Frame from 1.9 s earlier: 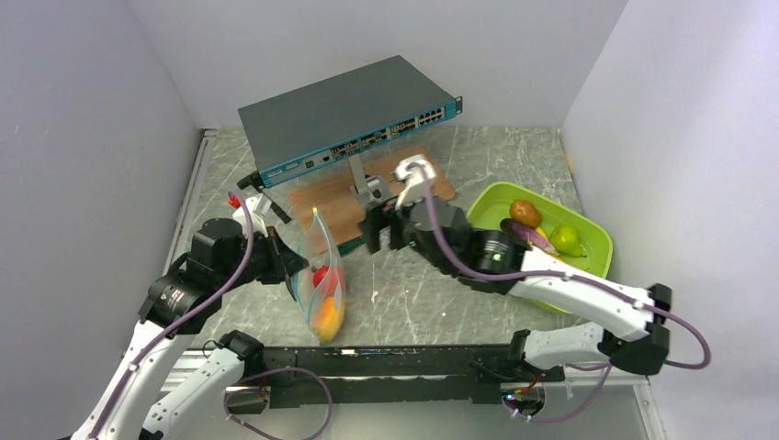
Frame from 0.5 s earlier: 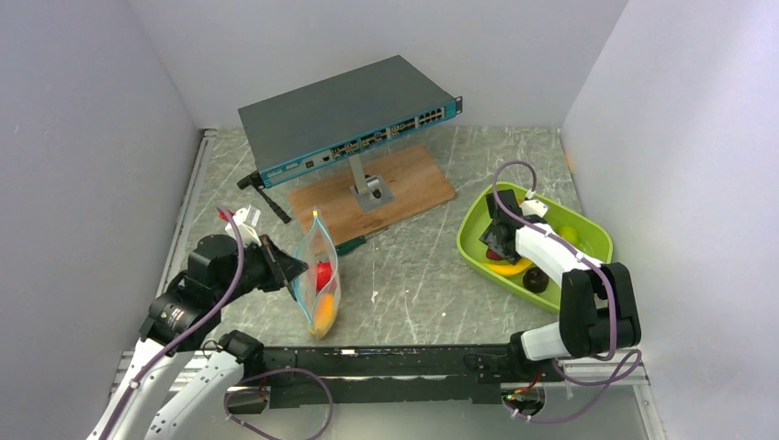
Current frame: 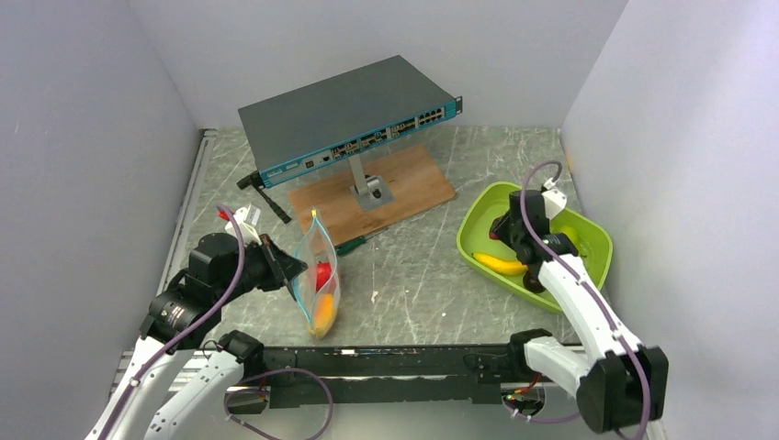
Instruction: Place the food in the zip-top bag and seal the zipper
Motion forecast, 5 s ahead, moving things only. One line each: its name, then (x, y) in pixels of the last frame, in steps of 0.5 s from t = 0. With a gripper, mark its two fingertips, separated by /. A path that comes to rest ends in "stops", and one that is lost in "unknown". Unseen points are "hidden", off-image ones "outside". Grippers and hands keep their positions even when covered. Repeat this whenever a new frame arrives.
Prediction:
purple-red sweet potato: (502, 230) (406, 219) (320, 255) (313, 261) (323, 271) (320, 276) (321, 279) (322, 282) (322, 282) (317, 286) (326, 291)
robot's right gripper: (500, 226)/(509, 232) (402, 226)/(410, 225) (321, 270)/(327, 263) (311, 269)/(322, 267) (319, 281)/(331, 278) (310, 290)/(331, 283) (313, 293)/(336, 282) (318, 292)/(342, 280) (320, 286)/(342, 270) (382, 217)/(415, 208) (472, 200)/(501, 216)

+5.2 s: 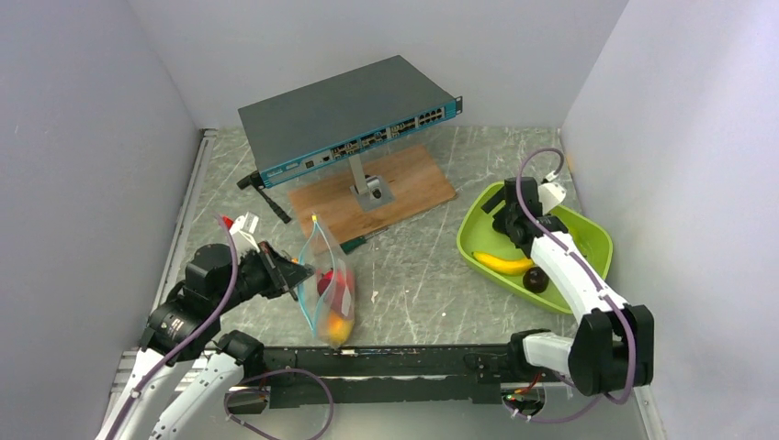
purple-red sweet potato: (337, 293) (338, 294) (338, 294) (338, 294) (338, 294) (338, 294) (338, 294) (338, 294) (336, 294) (318, 293) (309, 293)
purple eggplant: (522, 228) (522, 228) (520, 225) (521, 216) (464, 194) (370, 213) (311, 232) (316, 236) (332, 311) (325, 306) (322, 302)
orange-yellow mango: (338, 327) (338, 327) (338, 327) (338, 327) (338, 327) (338, 327) (338, 327) (339, 327) (339, 325) (317, 323) (306, 320)
robot's right gripper: (492, 207)/(516, 230) (510, 218)/(527, 243) (510, 218)/(524, 239) (517, 215)/(525, 227) (451, 190)/(464, 192) (347, 238)/(354, 222) (303, 252)/(309, 233) (299, 244)/(316, 209) (303, 244)/(322, 208) (319, 232)/(344, 202) (341, 220)/(369, 196)

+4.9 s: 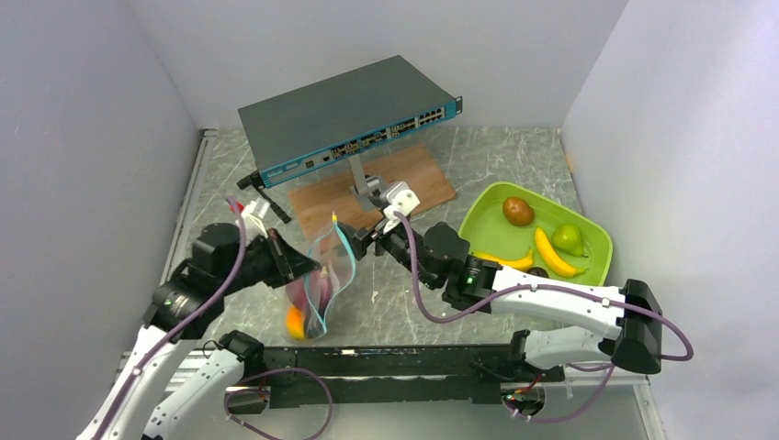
clear zip-top bag: (320, 278) (349, 290) (313, 277) (334, 265) (350, 274) (334, 283) (321, 282) (338, 282) stops
purple-red sweet potato: (302, 293) (363, 297) (292, 299) (336, 287) (361, 296) (335, 305) (304, 304) (333, 304) (344, 304) stops
purple eggplant: (318, 301) (360, 306) (309, 298) (348, 294) (370, 304) (336, 315) (315, 309) (342, 311) (353, 312) stops
round red fruit: (315, 282) (372, 274) hidden (353, 260) (367, 269) (337, 277) (320, 282) (348, 277) (359, 275) stops
orange-yellow mango: (297, 321) (381, 314) (305, 324) (355, 314) (380, 316) (339, 321) (310, 321) (347, 321) (362, 321) stops
robot's left gripper: (319, 265)/(319, 265) (319, 285)/(319, 285) (313, 258)/(313, 258) (320, 265)/(320, 265) (331, 281)/(331, 281) (322, 264)/(322, 264) (323, 265)/(323, 265) (326, 268)/(326, 268) stops
robot's right gripper: (338, 222)/(367, 197) (355, 209)/(385, 189) (359, 212)/(389, 192) (363, 211)/(392, 192) (375, 211)/(407, 194) (413, 201)/(448, 198) (452, 193)/(484, 200) (509, 202)/(530, 226) (556, 240)/(561, 270) (551, 243)/(552, 260) (547, 238)/(547, 238)

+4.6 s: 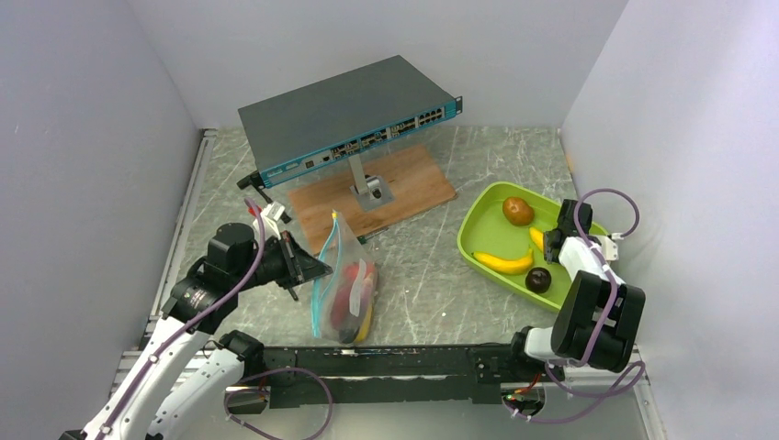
purple eggplant: (353, 312) (351, 314) (350, 314) (347, 316) (346, 317) (346, 317) (342, 317) (336, 316) stops
yellow banana: (549, 249) (548, 248) (558, 247) (551, 249) (548, 248) (539, 233) (486, 202) (393, 202) (350, 225) (346, 217) (351, 198)
round red fruit: (359, 275) (354, 276) (354, 276) (351, 277) (349, 277) (349, 277) (347, 276) (343, 275) stops
orange-yellow mango: (362, 321) (360, 321) (359, 322) (354, 325) (353, 326) (353, 326) (353, 326) hidden hidden (344, 325) hidden
robot's right gripper: (551, 246)/(551, 252) (539, 222)/(539, 222) (511, 190)/(522, 205) (567, 235)/(570, 268) (569, 245)/(567, 270) (567, 245)/(567, 253) (498, 180)/(504, 187) (389, 193)/(394, 185) (341, 227)/(344, 214) (343, 223)/(345, 209) (350, 173)/(357, 166)

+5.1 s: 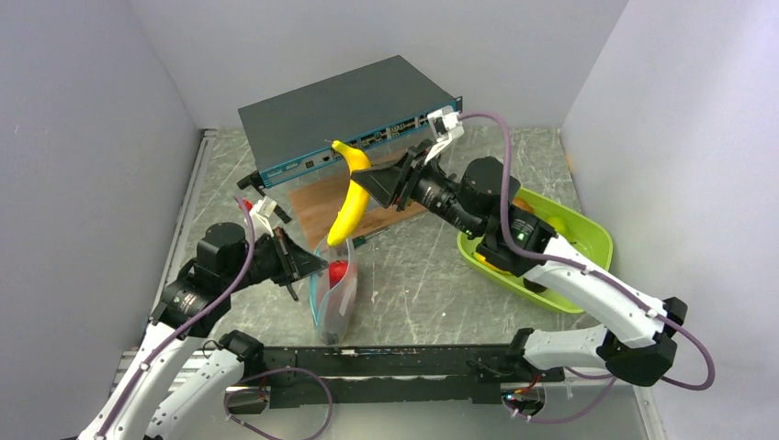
clear zip-top bag: (333, 282) (340, 267) (360, 268) (371, 272) (378, 274) (383, 272) stops
purple-red sweet potato: (333, 304) (330, 293) (339, 290) (351, 290) (361, 290) stops
purple eggplant: (333, 315) (337, 301) (351, 300) (361, 301) (369, 301) (373, 301) (375, 299) (375, 299) (374, 300) (375, 300) (380, 297)
yellow banana: (352, 193) (358, 243) (382, 271) (400, 276) (413, 273) (417, 271) (418, 269) (411, 266) (405, 265) (408, 264) (421, 257)
round red fruit: (340, 272) (345, 261) (361, 264) hidden hidden hidden hidden hidden (358, 270) stops
orange-yellow mango: hidden hidden (343, 308) (347, 309) (353, 310) (358, 310) stops
robot's left gripper: (327, 263)/(327, 263) (333, 249)/(333, 249) (364, 251)/(364, 251) (381, 253)/(381, 253) (400, 261)/(400, 261) (403, 256)/(403, 256) (393, 252)/(393, 252) (398, 253)/(398, 253) stops
robot's right gripper: (354, 173)/(362, 169) (361, 223)/(371, 225) (389, 255)/(400, 258) (417, 256)/(428, 259) (418, 255)/(429, 255) (425, 249)/(436, 249) (424, 249)/(434, 250) (413, 246)/(423, 247) (411, 244)/(421, 245) (412, 245)/(422, 246) (432, 239)/(443, 239)

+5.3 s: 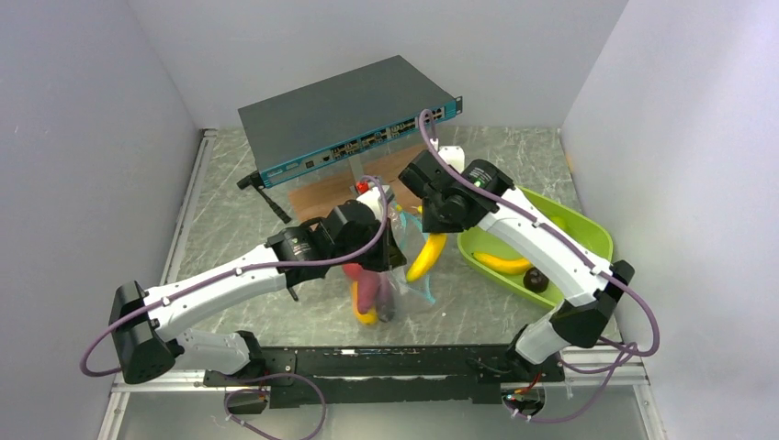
clear zip-top bag: (387, 267) (383, 269) (382, 268) (382, 267) (379, 267) (365, 268) (351, 270) (348, 274) stops
purple-red sweet potato: (368, 290) (368, 291) (367, 290) (366, 289) (367, 288) (356, 292) (339, 295) (331, 297) stops
purple eggplant: (385, 295) (381, 300) (381, 298) (381, 298) (378, 297) hidden hidden (338, 299) stops
yellow banana: (427, 249) (419, 258) (426, 263) (418, 270) (397, 282) (375, 289) (357, 293) (353, 296) stops
yellow banana: (504, 261) (504, 261) hidden hidden hidden hidden (504, 261) (504, 261) (501, 258) (504, 243) (503, 238)
orange-yellow mango: (364, 305) (362, 310) (362, 309) (361, 307) (361, 304) (355, 309) (340, 311) (327, 311) stops
robot's left gripper: (405, 261)/(405, 261) (399, 255)/(399, 255) (390, 252)/(390, 252) (393, 250)/(393, 250) (391, 254)/(391, 254) (375, 255)/(375, 255) (332, 259)/(332, 259) (339, 264)/(339, 264) (340, 264)/(340, 264) (335, 266)/(335, 266) (343, 268)/(343, 268)
robot's right gripper: (433, 226)/(444, 226) (420, 231)/(431, 230) (432, 239)/(443, 237) (419, 248)/(430, 246) (397, 253)/(438, 244) (405, 238)/(443, 231) (462, 202)/(497, 211) (504, 244)/(530, 266) (483, 257)/(505, 281) (489, 213)/(508, 234) (505, 236)/(516, 263)

